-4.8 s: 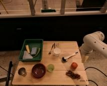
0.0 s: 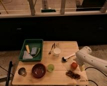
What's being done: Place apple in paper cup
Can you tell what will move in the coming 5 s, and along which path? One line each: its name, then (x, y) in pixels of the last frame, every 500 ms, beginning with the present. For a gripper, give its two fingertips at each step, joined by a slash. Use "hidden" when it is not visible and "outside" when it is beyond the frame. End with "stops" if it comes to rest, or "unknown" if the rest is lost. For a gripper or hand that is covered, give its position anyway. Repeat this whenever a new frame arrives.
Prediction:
red apple: (74, 66) (74, 66) (74, 66) (74, 66) (74, 66) (74, 65) (74, 64) (74, 62) (73, 60) (73, 59) (72, 57)
robot's right gripper: (82, 71)/(74, 61) (82, 71)/(74, 61) (82, 70)/(74, 61) (81, 70)/(73, 61) (80, 70)/(73, 62) (77, 67)/(75, 64) (79, 63)/(78, 63) (80, 60)/(79, 60) (77, 59)/(77, 58) (75, 57)/(75, 57) (74, 56)/(74, 55)

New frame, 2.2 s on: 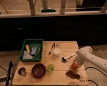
red apple: (75, 66) (74, 65) (74, 63) (73, 61) (73, 60) (73, 58) (72, 57) (70, 56) (67, 54) (64, 53) (62, 52)
robot's right gripper: (79, 69)/(74, 63) (77, 65)/(77, 64) (80, 62)/(79, 62) (80, 60)/(79, 59) (76, 58)/(76, 58) (75, 56)/(74, 56) (73, 55)/(72, 55) (70, 54)/(70, 53) (68, 52)/(67, 52) (64, 52)/(64, 51) (62, 51)/(61, 51)

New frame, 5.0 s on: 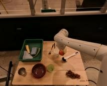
red apple: (62, 52) (59, 51) (55, 48) (55, 47) (56, 47) (57, 49) (57, 51) stops
robot's right gripper: (62, 51)/(61, 51) (59, 49)/(58, 49) (54, 47)/(54, 46) (55, 47)/(55, 46) (57, 47)/(54, 45) (61, 48)/(52, 43) (62, 49)/(52, 43) stops

